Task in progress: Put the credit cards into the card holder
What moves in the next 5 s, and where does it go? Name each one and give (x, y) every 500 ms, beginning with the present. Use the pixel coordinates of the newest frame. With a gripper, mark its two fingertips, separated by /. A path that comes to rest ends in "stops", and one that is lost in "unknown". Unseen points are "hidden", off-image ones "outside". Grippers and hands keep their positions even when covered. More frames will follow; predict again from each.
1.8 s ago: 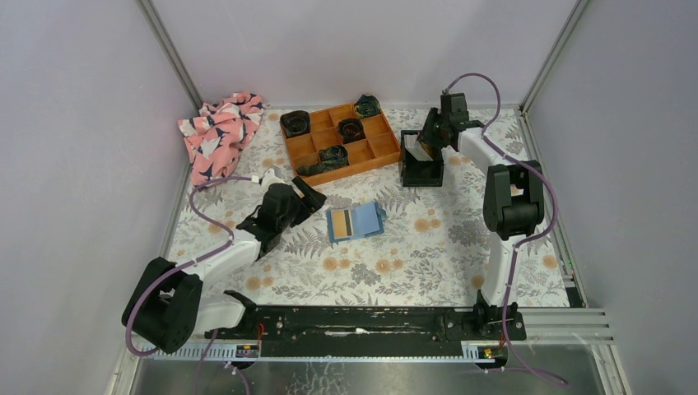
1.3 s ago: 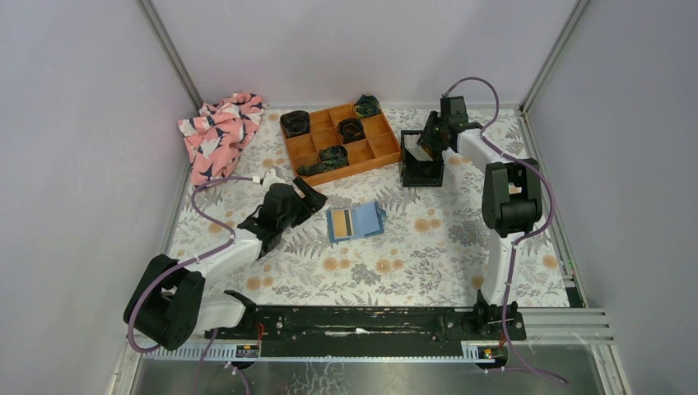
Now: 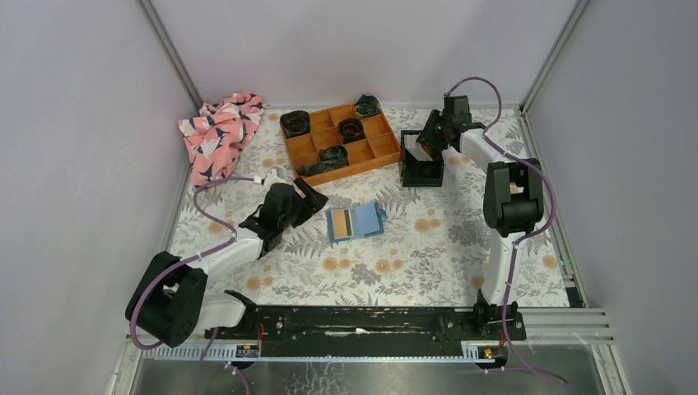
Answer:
gold card with black stripe: (428, 150) (428, 149) (428, 148) (427, 148) (427, 147) (427, 144) (432, 152) (434, 157) (430, 162) (411, 185) (392, 208)
robot's left gripper: (310, 208)/(325, 196) (310, 208)/(325, 196) (310, 208)/(325, 196) (310, 208)/(325, 196) (311, 208)/(326, 197) (311, 207)/(326, 195) (312, 205)/(326, 194) (316, 203)/(328, 194) (325, 192)/(338, 184) (346, 185)/(357, 185) (358, 203)/(365, 205)
robot's right gripper: (418, 140)/(425, 143) (418, 141)/(423, 143) (417, 138)/(421, 140) (418, 138)/(420, 139) (417, 135)/(418, 136) (424, 136)/(424, 136) (434, 145)/(434, 145) (437, 142)/(437, 142) (433, 148)/(433, 148) (407, 193)/(407, 193) (394, 217)/(394, 217)

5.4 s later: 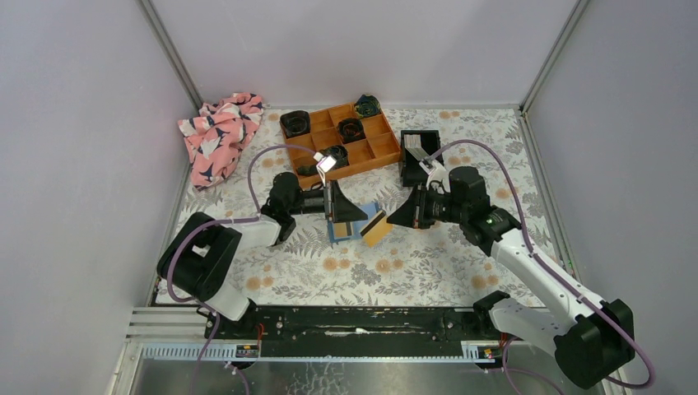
gold card with black stripe: (375, 228) (373, 230) (372, 228) (356, 220) (351, 218) (350, 218) (350, 219) (352, 219) (353, 220) (356, 222) (362, 221)
robot's left gripper: (365, 211)/(368, 213) (370, 221)/(370, 221) (370, 221)/(370, 221) (348, 216)/(348, 216) (343, 210)/(343, 210) (345, 213)/(345, 213) (345, 214)/(345, 214) (346, 215)/(346, 215) (349, 215)/(349, 215) (351, 217)/(351, 217) (359, 217)/(359, 217)

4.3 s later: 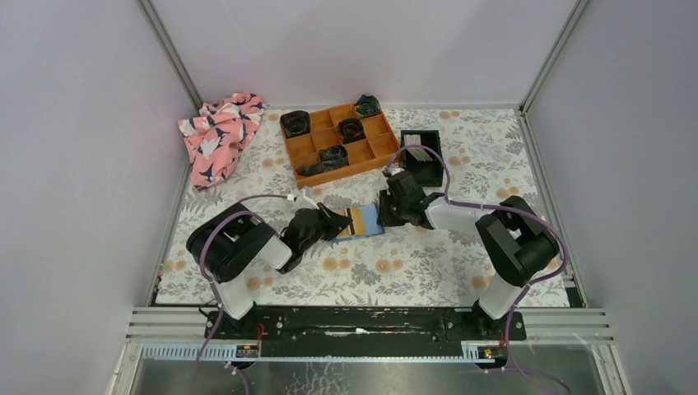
robot's left gripper: (350, 217)/(350, 217) (355, 217)/(355, 217) (357, 220)/(363, 217) (347, 225)/(356, 222) (344, 226)/(353, 223) (346, 221)/(351, 219) (345, 227)/(345, 227) (344, 232)/(344, 232) (344, 230)/(344, 230) (348, 224)/(348, 224) (344, 222)/(344, 222)

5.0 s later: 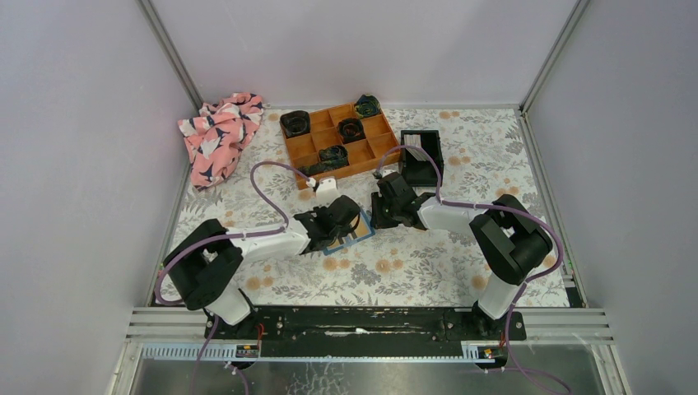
robot's left gripper: (343, 223)/(343, 223) (342, 231)/(342, 231) (346, 229)/(346, 229) (333, 214)/(346, 210) (316, 215)/(343, 208) stops
robot's right gripper: (372, 224)/(376, 223) (371, 224)/(376, 223) (372, 224)/(376, 223) (373, 202)/(384, 199) (390, 139)/(412, 139) (412, 138)/(432, 141) (414, 140)/(430, 144) (414, 138)/(424, 141) (417, 139)/(422, 141) (416, 137)/(418, 138) (425, 134)/(425, 134)

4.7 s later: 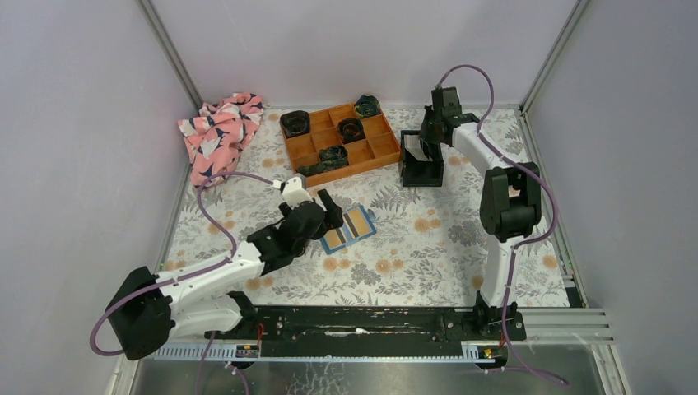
black card: (425, 146) (420, 152) (395, 212) (381, 248) (374, 263) (368, 265) (351, 248) (356, 246) (364, 244) (369, 242) (366, 234)
robot's left gripper: (315, 216)/(339, 208) (318, 207)/(344, 201) (342, 212)/(364, 216) (362, 234)/(377, 244) (372, 250)/(378, 256) (370, 259)/(370, 259) (350, 243)/(350, 243) (354, 241)/(354, 241) (361, 240)/(361, 240) (367, 238)/(367, 238) (345, 238)/(348, 231)
robot's right gripper: (422, 138)/(422, 138) (424, 140)/(424, 140) (394, 207)/(394, 207) (390, 237)/(390, 237) (382, 250)/(382, 250) (378, 251)/(381, 250) (382, 240)/(389, 238) (377, 247)/(384, 246) (374, 244)/(379, 244) (371, 246)/(372, 246) (368, 240)/(368, 240)

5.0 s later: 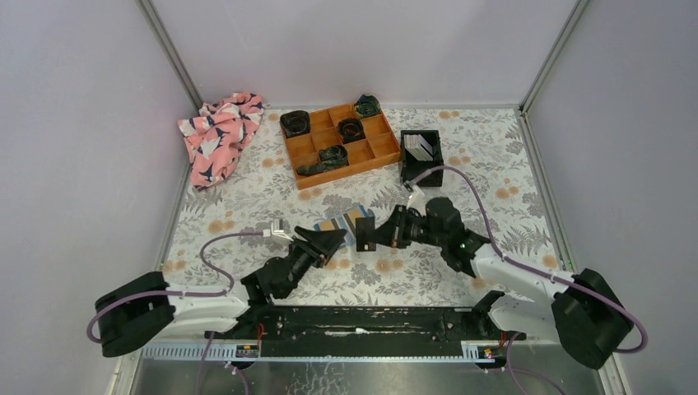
black card: (365, 234) (363, 205) (375, 204) (373, 206) stops
robot's left gripper: (342, 237)/(345, 230) (323, 230)/(329, 225) (321, 230)/(324, 227) stops
robot's right gripper: (367, 237)/(367, 237) (365, 209)/(365, 209) (376, 206)/(376, 206) (380, 201)/(380, 201) (368, 204)/(368, 204) (369, 211)/(369, 211) stops

